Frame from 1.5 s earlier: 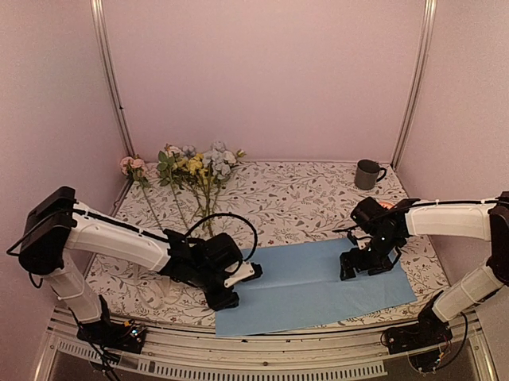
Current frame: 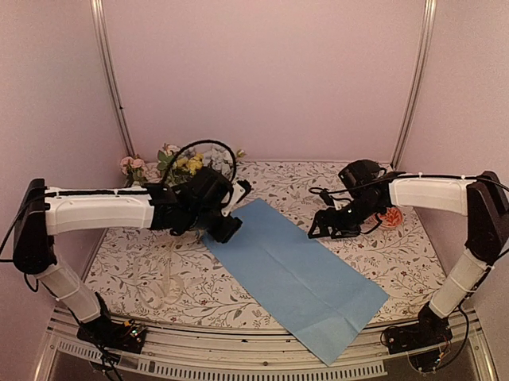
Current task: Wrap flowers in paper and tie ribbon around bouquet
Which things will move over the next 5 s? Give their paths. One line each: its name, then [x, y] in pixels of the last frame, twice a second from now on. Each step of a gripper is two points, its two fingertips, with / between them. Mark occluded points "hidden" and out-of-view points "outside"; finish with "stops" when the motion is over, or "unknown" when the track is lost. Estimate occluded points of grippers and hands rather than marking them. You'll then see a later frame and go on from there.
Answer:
blue wrapping paper: [294, 275] [288, 253] [281, 231] [278, 229] [279, 246] [279, 263] [280, 276] [283, 280] [286, 284] [284, 274] [270, 223]
robot's left gripper: [222, 213]/[238, 227] [211, 271]/[224, 280] [230, 243]/[242, 250] [218, 248]/[230, 256] [202, 256]/[215, 264] [208, 247]/[222, 253] [234, 245]/[246, 253] [253, 245]/[264, 258] [263, 253]/[271, 267] [251, 207]/[268, 226] [177, 180]/[208, 191]
robot's right gripper: [309, 237]/[331, 237] [302, 244]/[316, 244] [305, 241]/[319, 242] [308, 191]/[327, 191] [302, 196]/[321, 194] [308, 236]/[323, 235] [305, 294]/[318, 292] [310, 307]/[321, 309] [317, 306]/[320, 308] [315, 262]/[315, 262] [288, 128]/[289, 128]

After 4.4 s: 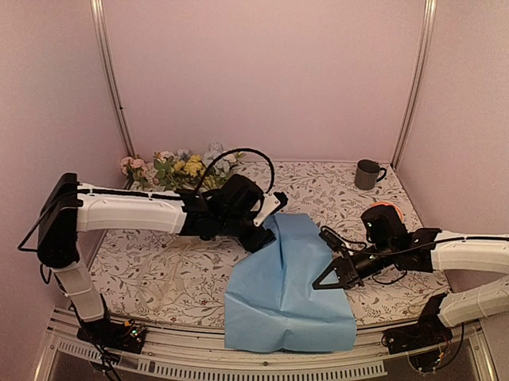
blue wrapping paper: [288, 287] [274, 237] [259, 186] [274, 217] [286, 247] [287, 250] [288, 250] [287, 248] [285, 242] [278, 239] [274, 236]
robot's left gripper: [259, 222]/[272, 239] [193, 185]/[223, 199] [154, 188]/[184, 194] [197, 216]/[220, 231] [247, 246]/[264, 270] [246, 268]/[260, 292] [248, 270]/[263, 292] [248, 269]/[263, 292] [248, 269]/[264, 292] [249, 269]/[264, 292] [250, 235]/[266, 264]
robot's right gripper: [314, 287]/[314, 287] [306, 154]/[306, 154] [277, 161]/[277, 161] [298, 245]/[299, 245] [309, 248]/[322, 248] [330, 264]/[345, 264] [333, 290]/[338, 292] [323, 276]/[326, 279] [313, 268]/[318, 273] [301, 260]/[301, 260] [285, 242]/[285, 242]

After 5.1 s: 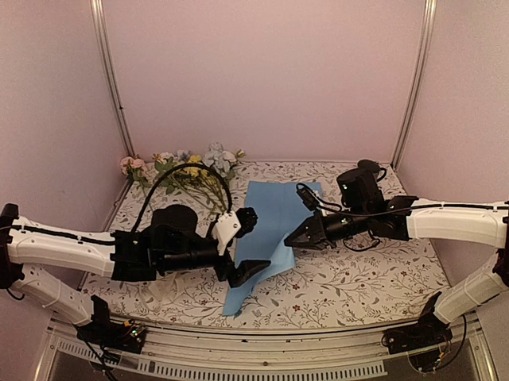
blue wrapping paper: [273, 236] [274, 236] [277, 233] [286, 232] [290, 237] stops
robot's left gripper: [252, 230]/[269, 264] [258, 249]/[269, 284] [265, 259]/[270, 273] [262, 264]/[262, 264] [256, 264]/[256, 264] [256, 267]/[256, 267] stops
robot's right gripper: [285, 244]/[285, 244] [286, 245]/[286, 246] [285, 243]/[286, 244] [306, 229]/[312, 233] [312, 234]/[319, 237] [308, 225]/[316, 233] [318, 233]/[329, 239] [312, 237]/[326, 242] [307, 232]/[320, 238] [305, 228]/[317, 233] [305, 238]/[317, 243]

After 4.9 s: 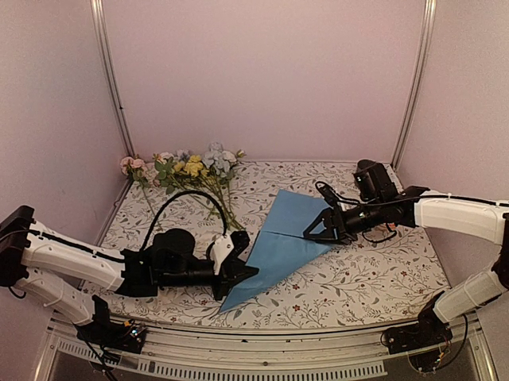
blue wrapping paper: [291, 240] [293, 246] [294, 251] [293, 254] [293, 256] [295, 257] [297, 260] [296, 262] [297, 266] stops
robot's left gripper: [257, 270]/[257, 270] [258, 271]/[258, 271] [259, 276]/[259, 276] [260, 280]/[260, 280] [260, 282]/[260, 282] [260, 284]/[260, 284] [260, 284]/[260, 284] [256, 284]/[256, 284] [254, 287]/[254, 287] [254, 288]/[254, 288] [248, 292]/[248, 292]
robot's right gripper: [304, 235]/[316, 240] [310, 246]/[320, 251] [312, 255]/[323, 259] [313, 264]/[324, 267] [315, 273]/[324, 275] [314, 277]/[321, 278] [308, 291]/[317, 290] [301, 296]/[312, 288] [314, 289]/[329, 293] [311, 276]/[323, 280] [319, 263]/[330, 260]

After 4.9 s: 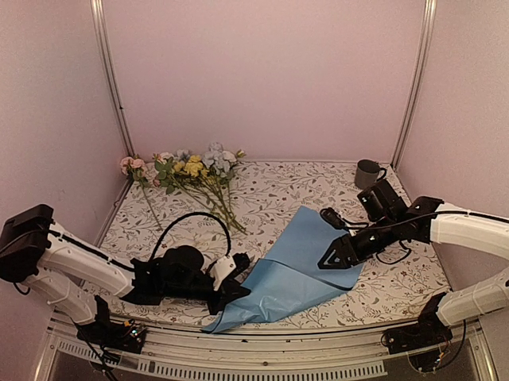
blue wrapping paper: [295, 269] [294, 269] [294, 270] [294, 270] [294, 271] [294, 271] [293, 272] [288, 274] [274, 264] [260, 255] [256, 263]
robot's left gripper: [249, 292]/[249, 292] [248, 291]/[248, 291] [248, 292]/[248, 292] [248, 293]/[248, 293] [248, 293]/[248, 293] [249, 292]/[249, 292] [245, 277]/[251, 305] [243, 274]/[249, 303] [242, 276]/[242, 276] [181, 251]/[181, 251] [164, 254]/[164, 254]
robot's right gripper: [319, 265]/[329, 263] [330, 273]/[332, 249] [339, 284]/[337, 269] [339, 288]/[337, 274] [335, 290]/[333, 277] [329, 291]/[329, 291] [328, 281]/[328, 280] [320, 253]/[320, 253] [314, 246]/[312, 234] [314, 197]/[322, 179] [318, 229]/[318, 229]

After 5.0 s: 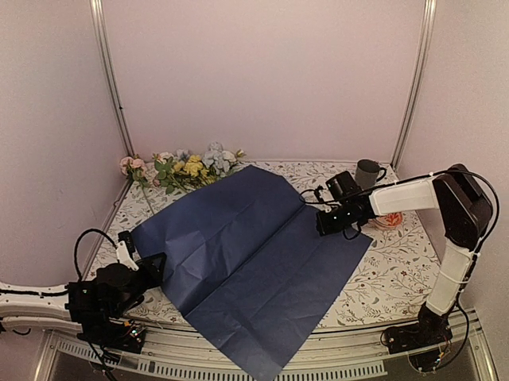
blue wrapping paper: [256, 264] [258, 267] [266, 268] [280, 268] [288, 267] [292, 266] stops
pink rose stem: [142, 184] [142, 184] [142, 184] [142, 184] [142, 184] [142, 184] [142, 184] [142, 184] [143, 192] [169, 133] [260, 143]
orange patterned bowl: [387, 214] [387, 214] [406, 216] [412, 216] stops
robot's left gripper: [164, 255]/[164, 255] [167, 255]/[167, 255] [178, 254]/[178, 254] [194, 252]/[194, 252] [216, 243]/[216, 243] [199, 233]/[217, 236] [144, 203]/[162, 196] [143, 204]/[157, 197] [145, 205]/[146, 205] [170, 166]/[171, 166] [255, 203]/[255, 203]
robot's right gripper: [319, 227]/[320, 227] [353, 217]/[353, 217] [384, 223]/[384, 224] [362, 217]/[362, 217] [351, 238]/[351, 238] [359, 241]/[359, 241] [355, 233]/[358, 233] [350, 219]/[357, 219] [348, 219]/[355, 220] [303, 188]/[308, 186] [251, 183]/[255, 181]

